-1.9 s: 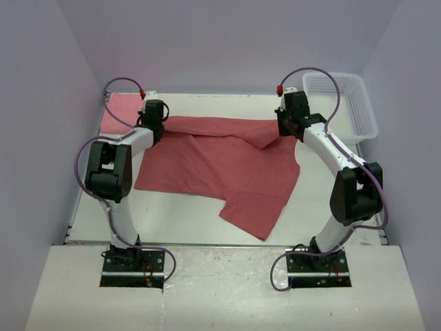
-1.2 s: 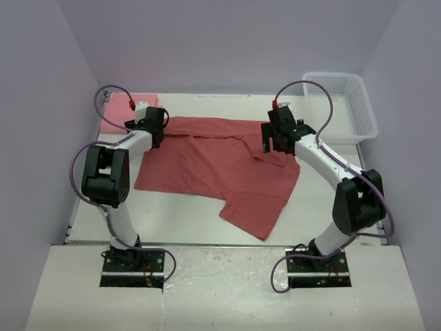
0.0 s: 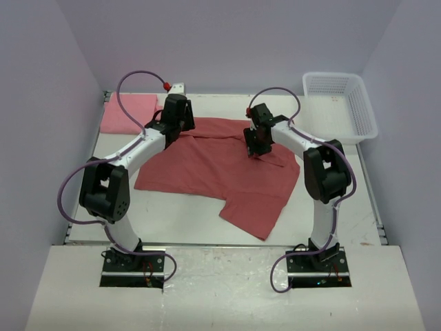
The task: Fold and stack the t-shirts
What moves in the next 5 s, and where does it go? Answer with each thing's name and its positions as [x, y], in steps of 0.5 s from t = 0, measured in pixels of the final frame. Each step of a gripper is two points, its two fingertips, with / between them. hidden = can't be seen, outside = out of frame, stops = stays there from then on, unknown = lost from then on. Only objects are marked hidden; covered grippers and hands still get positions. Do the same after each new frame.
robot's left gripper: [184, 121]/[193, 120] [185, 122]/[194, 120] [185, 118]/[195, 117] [186, 118]/[197, 117] [190, 121]/[200, 120] [190, 129]/[200, 128] [191, 127]/[201, 126] [191, 128]/[202, 127] [217, 138]/[226, 139] [244, 149]/[251, 150] [256, 145]/[260, 144]
robot's right gripper: [249, 156]/[258, 154] [250, 157]/[258, 155] [254, 152]/[254, 152] [261, 138]/[269, 137] [258, 143]/[268, 141] [257, 144]/[263, 143] [255, 148]/[261, 147] [255, 150]/[256, 150] [257, 140]/[257, 140] [267, 127]/[267, 127] [265, 124]/[265, 124]

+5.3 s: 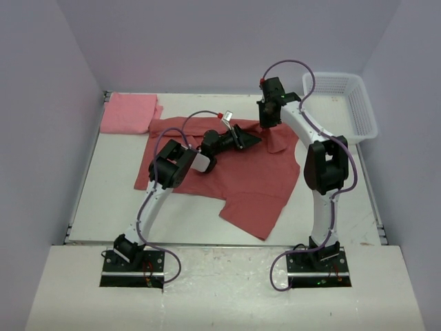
robot's left gripper: [260, 140]/[262, 139] [263, 130]/[264, 129] [261, 134]/[262, 134] [258, 137]/[261, 135] [258, 133]/[261, 132] [262, 125]/[263, 124] [258, 134]/[262, 134] [255, 130]/[261, 131] [254, 148]/[259, 151] [252, 138]/[259, 141] [262, 128]/[270, 132]
robot's right gripper: [264, 126]/[264, 126] [265, 129]/[265, 129] [264, 129]/[264, 129] [263, 128]/[263, 128] [263, 130]/[263, 130] [264, 130]/[264, 130] [263, 119]/[285, 117] [271, 119]/[297, 119] [281, 115]/[309, 117] [283, 120]/[311, 122] [285, 120]/[313, 122]

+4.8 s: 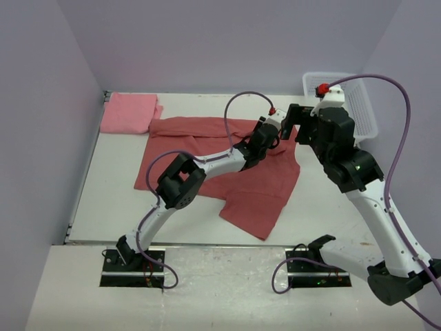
robot's left gripper: [262, 127]/[270, 131] [259, 131]/[268, 135] [261, 129]/[266, 131] [257, 136]/[257, 136] [261, 130]/[262, 130] [237, 146]/[248, 152] [214, 113]/[226, 116] [211, 109]/[224, 111] [209, 106]/[223, 109] [208, 102]/[222, 105] [211, 105]/[225, 108]
robot's right gripper: [283, 121]/[311, 122] [285, 120]/[313, 122] [286, 124]/[314, 125] [280, 126]/[307, 128] [271, 141]/[296, 143] [270, 145]/[294, 147] [264, 165]/[273, 165] [258, 174]/[266, 174] [260, 168]/[268, 169] [264, 171]/[264, 171] [271, 170]/[271, 170]

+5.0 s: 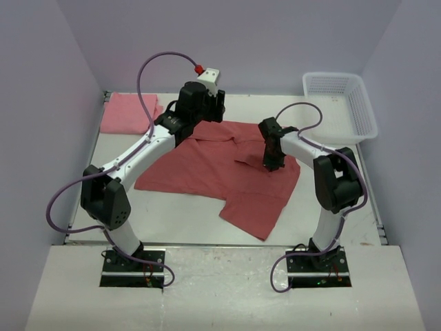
robot's left gripper: [211, 105]/[225, 108] [213, 106]/[227, 109] [206, 110]/[220, 112] [181, 120]/[181, 120] [167, 121]/[176, 120] [158, 143]/[161, 142] [157, 162]/[160, 161] [159, 171]/[162, 170] [157, 184]/[160, 182] [157, 189]/[162, 186] [158, 180]/[166, 176]
robot's right gripper: [271, 170]/[271, 170] [275, 177]/[275, 177] [264, 163]/[286, 167] [258, 162]/[258, 162] [245, 174]/[250, 174] [239, 179]/[239, 179] [228, 193]/[228, 193] [228, 198]/[228, 198] [231, 203]/[231, 203] [234, 196]/[239, 195] [250, 211]/[265, 210]

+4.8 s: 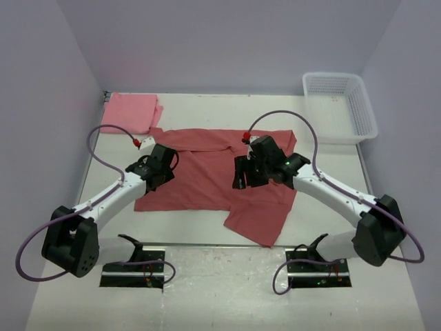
robot's left gripper: [159, 178]/[167, 174] [161, 179]/[169, 176] [168, 180]/[177, 177] [168, 178]/[176, 175] [166, 183]/[175, 180] [143, 196]/[153, 189] [134, 201]/[144, 195] [135, 207]/[143, 202] [136, 204]/[140, 202] [134, 201]/[137, 200] [127, 195]/[133, 192]
robot's right gripper: [233, 186]/[246, 184] [262, 226]/[278, 227] [265, 242]/[279, 246] [268, 244]/[272, 245] [267, 242]/[267, 242] [253, 229]/[253, 229] [260, 232]/[260, 232] [259, 231]/[259, 231] [260, 233]/[260, 233] stops

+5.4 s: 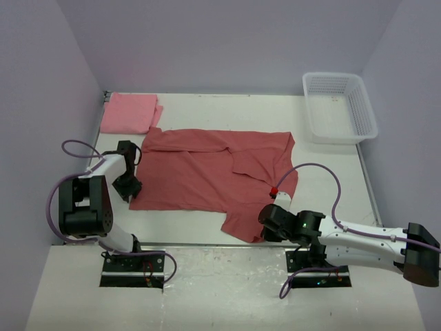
dark red t-shirt: [221, 177] [221, 177] [221, 177] [219, 175] [216, 170] [214, 166] [214, 165] [216, 164] [218, 162] stops
robot's left gripper: [129, 202]/[134, 198] [133, 199]/[134, 199] [134, 198]/[134, 198] [132, 189]/[132, 189] [131, 187]/[131, 187] [123, 187]/[123, 187] [125, 180]/[125, 180] [133, 164]/[133, 164] [139, 152]/[139, 152] [140, 148]/[140, 148] [141, 147]/[142, 146]
robot's right gripper: [261, 235]/[261, 235] [261, 235]/[261, 235] [262, 236]/[262, 236] [265, 220]/[265, 220] [289, 195]/[289, 195] [297, 185]/[297, 185] [296, 176]/[296, 176] [297, 163]/[297, 163] [291, 155]/[291, 155] [286, 146]/[286, 146] [282, 136]/[284, 136]

